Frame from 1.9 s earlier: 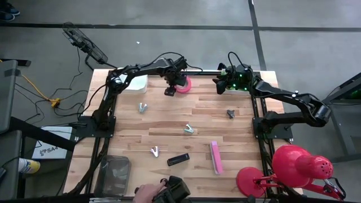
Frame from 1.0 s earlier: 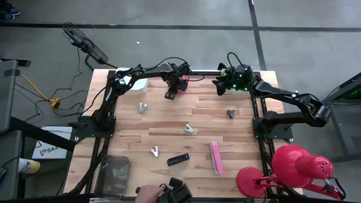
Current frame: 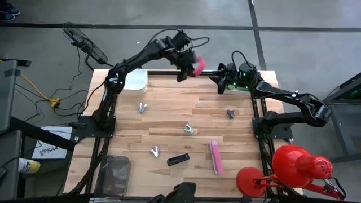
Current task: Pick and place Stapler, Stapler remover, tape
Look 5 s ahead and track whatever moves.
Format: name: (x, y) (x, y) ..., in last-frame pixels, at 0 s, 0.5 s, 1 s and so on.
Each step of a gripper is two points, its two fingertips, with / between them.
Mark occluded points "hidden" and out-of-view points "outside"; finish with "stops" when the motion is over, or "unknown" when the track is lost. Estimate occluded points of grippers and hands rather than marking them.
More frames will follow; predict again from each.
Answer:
pink tape roll: (197, 65) (205, 63) (207, 62) (207, 61) (207, 61) (207, 62) (207, 62) (208, 61) (211, 62) (225, 64) (240, 66)
robot's left gripper: (195, 73)/(195, 75) (204, 70)/(203, 72) (205, 69)/(204, 70) (205, 69)/(204, 71) (205, 69)/(204, 71) (205, 70)/(204, 71) (205, 69)/(204, 72) (203, 65)/(202, 70) (192, 55)/(192, 60) (181, 58)/(182, 63) (181, 57)/(182, 63)
robot's right gripper: (209, 76)/(211, 72) (210, 67)/(212, 63) (211, 64)/(214, 59) (210, 64)/(215, 57) (205, 59)/(210, 53) (206, 58)/(209, 54) (207, 57)/(209, 55) (209, 56)/(211, 55) (214, 58)/(216, 57) (232, 64)/(234, 64) (244, 71)/(246, 73)

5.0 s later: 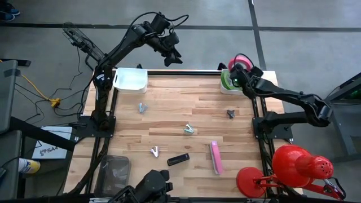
pink tape roll: (240, 66) (240, 72) (241, 76) stops
robot's right gripper: (244, 71)/(246, 73) (243, 79)/(245, 81) (246, 83)/(247, 85) (243, 79)/(247, 86) (243, 81)/(248, 86) (243, 78)/(249, 83) (240, 74)/(248, 77) (226, 81)/(233, 79) (222, 92)/(228, 89) (226, 103)/(231, 98) (231, 109)/(237, 105)

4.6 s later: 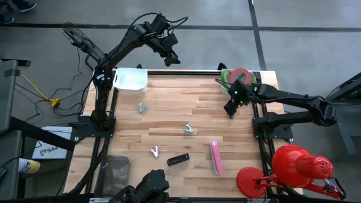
dark gray staple remover: (231, 114) hidden (231, 114) (231, 114) hidden hidden hidden (205, 76) (205, 73) stops
robot's left gripper: (178, 58)/(180, 63) (178, 58)/(180, 63) (178, 58)/(180, 63) (178, 58)/(180, 63) (178, 58)/(180, 63) (178, 58)/(180, 63) (179, 58)/(181, 63) (192, 62)/(192, 67) (204, 68)/(203, 76) (206, 69)/(205, 76) (208, 72)/(208, 78)
robot's right gripper: (228, 104)/(232, 99) (230, 110)/(236, 106) (228, 114)/(235, 110) (226, 116)/(233, 112) (229, 115)/(232, 112) (227, 113)/(231, 111) (212, 96)/(215, 94) (205, 78)/(208, 74) (205, 75)/(207, 71) stops

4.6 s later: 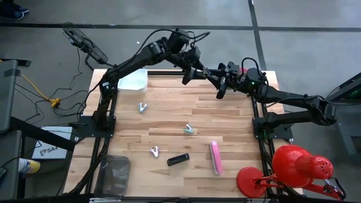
dark gray staple remover: (206, 73) (206, 73) (205, 73) (201, 67) (184, 55) (159, 54) (144, 65) (138, 76) (137, 81) (139, 82) (142, 83)
robot's left gripper: (207, 71)/(206, 78) (208, 72)/(207, 77) (207, 73)/(207, 74) (205, 70)/(205, 71) (184, 51)/(185, 52) (157, 49)/(158, 50) (147, 63)/(148, 64) (138, 74)/(139, 75) (138, 79)/(139, 80) (138, 79)/(140, 80) (136, 77)/(140, 79)
robot's right gripper: (205, 76)/(207, 71) (205, 76)/(207, 71) (205, 76)/(207, 71) (205, 77)/(208, 71) (210, 76)/(213, 70) (212, 73)/(216, 67) stops

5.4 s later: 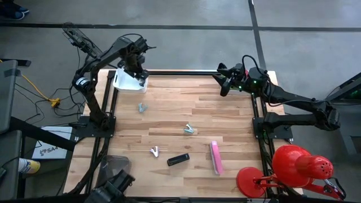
robot's left gripper: (134, 78)/(138, 80) (134, 82)/(140, 85) (135, 84)/(144, 90) (132, 92)/(142, 96) (132, 104)/(142, 107) (135, 107)/(144, 111) (138, 108)/(147, 111) (140, 103)/(148, 107) (141, 104)/(148, 107) stops

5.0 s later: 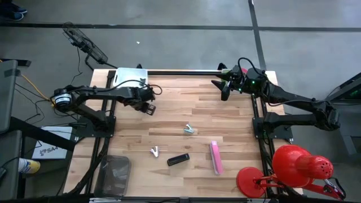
robot's left gripper: (143, 106)/(145, 107) (141, 102)/(144, 103) (140, 93)/(143, 94) (133, 83)/(136, 83) (131, 75)/(134, 74) (132, 77)/(135, 77) (134, 81)/(137, 80) (133, 81)/(138, 81) (133, 75)/(138, 75) (143, 75)/(148, 77) (146, 77)/(150, 78)

